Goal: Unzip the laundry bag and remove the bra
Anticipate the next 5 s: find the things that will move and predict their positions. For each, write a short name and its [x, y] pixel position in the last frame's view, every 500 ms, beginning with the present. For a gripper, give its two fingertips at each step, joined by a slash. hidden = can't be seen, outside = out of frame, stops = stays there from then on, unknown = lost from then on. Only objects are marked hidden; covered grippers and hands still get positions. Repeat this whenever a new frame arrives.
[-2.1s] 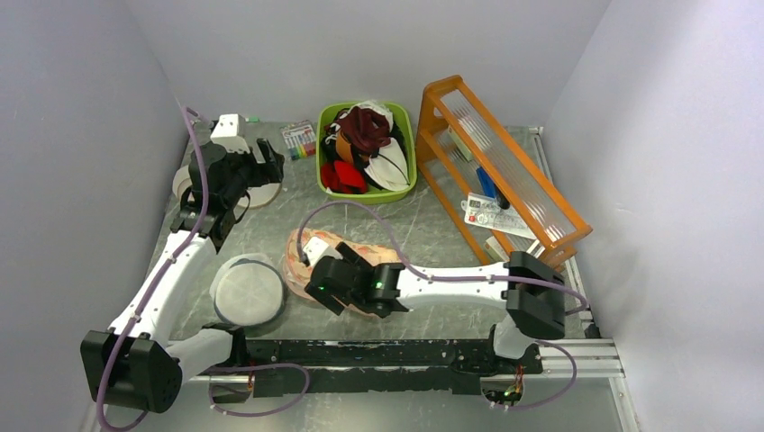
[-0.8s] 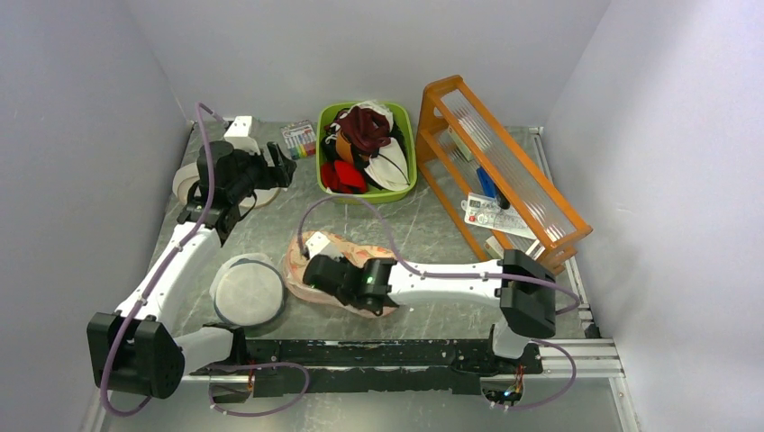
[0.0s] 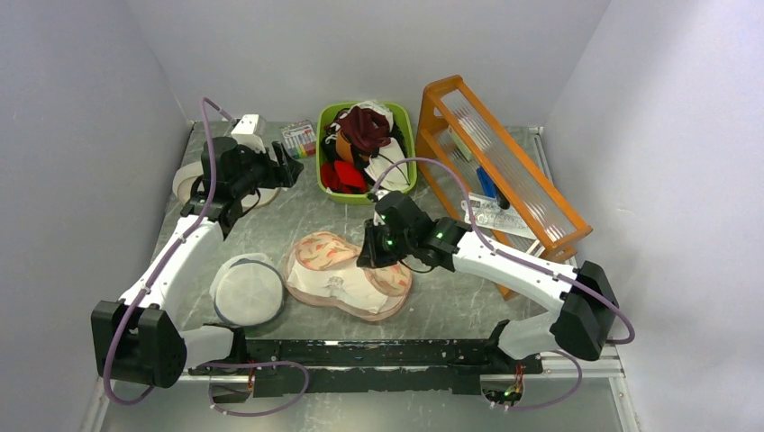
peach patterned laundry bag: [350, 277] [364, 273] [378, 271] [388, 266] [395, 260] stops
white bra: [344, 283] [354, 276] [368, 269] [372, 266] stops
robot's right gripper: [359, 262]/[360, 262] [396, 256]/[397, 256] [429, 253]/[431, 253] [442, 239]/[460, 237] [410, 242]/[445, 232] [352, 266]/[384, 250] [326, 244]/[345, 236] [316, 240]/[331, 235] [324, 237]/[329, 235] [329, 233]/[330, 232] [333, 229]/[334, 228]

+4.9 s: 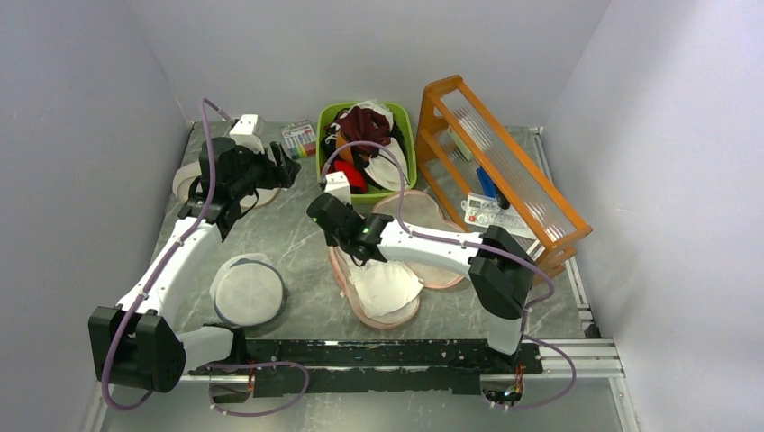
white bra: [376, 265] [375, 266] [374, 267] [378, 271] [377, 231] [377, 185] [372, 161] [367, 152] [365, 153] stops
robot's right gripper: [332, 227]/[333, 227] [330, 232]/[332, 232] [330, 234]/[330, 234] [344, 212]/[345, 212] [375, 175]/[376, 175] [386, 124]/[387, 124] [365, 107]/[366, 107] [359, 101]/[360, 101] [340, 113]/[368, 105] [341, 113]/[374, 108] [342, 148]/[365, 146]

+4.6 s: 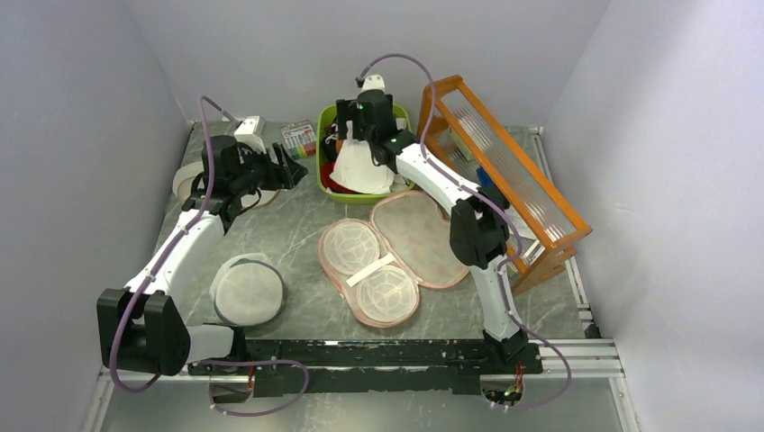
peach patterned laundry bag: [395, 258] [395, 258] [395, 258] [395, 258] [395, 258] [395, 258] [395, 258] [395, 258] [385, 264] [371, 276] [372, 276]
robot's right gripper: [342, 124]/[372, 121] [341, 148]/[364, 147] [340, 133]/[371, 131] [362, 143]/[395, 138] [418, 192]/[445, 188] [429, 224]/[449, 220] [432, 221]/[446, 217] [432, 222]/[449, 217] [417, 224]/[435, 221] [410, 227]/[429, 224] [408, 228]/[423, 225]

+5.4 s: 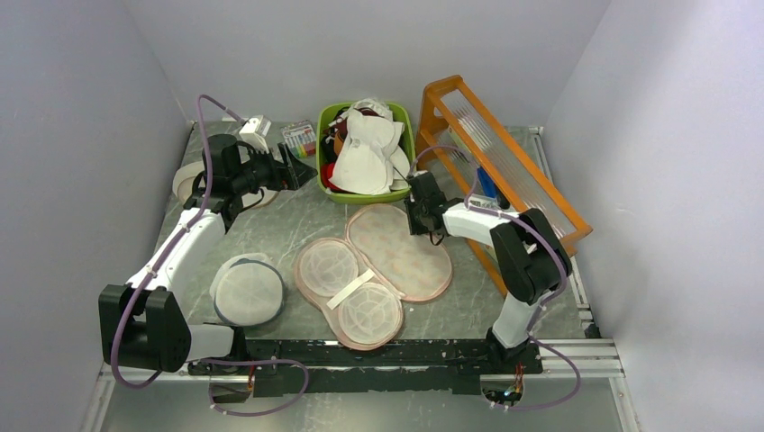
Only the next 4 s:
peach patterned laundry bag: [372, 276] [377, 271] [397, 262] [393, 268] [385, 272] stops
robot's right gripper: [413, 228]/[418, 227] [419, 218]/[419, 217] [430, 199]/[431, 198] [403, 223]/[403, 222] [365, 249]/[366, 248] [349, 272]/[350, 272] [340, 260]/[355, 256] [372, 187]/[404, 179] [456, 169]/[496, 161]

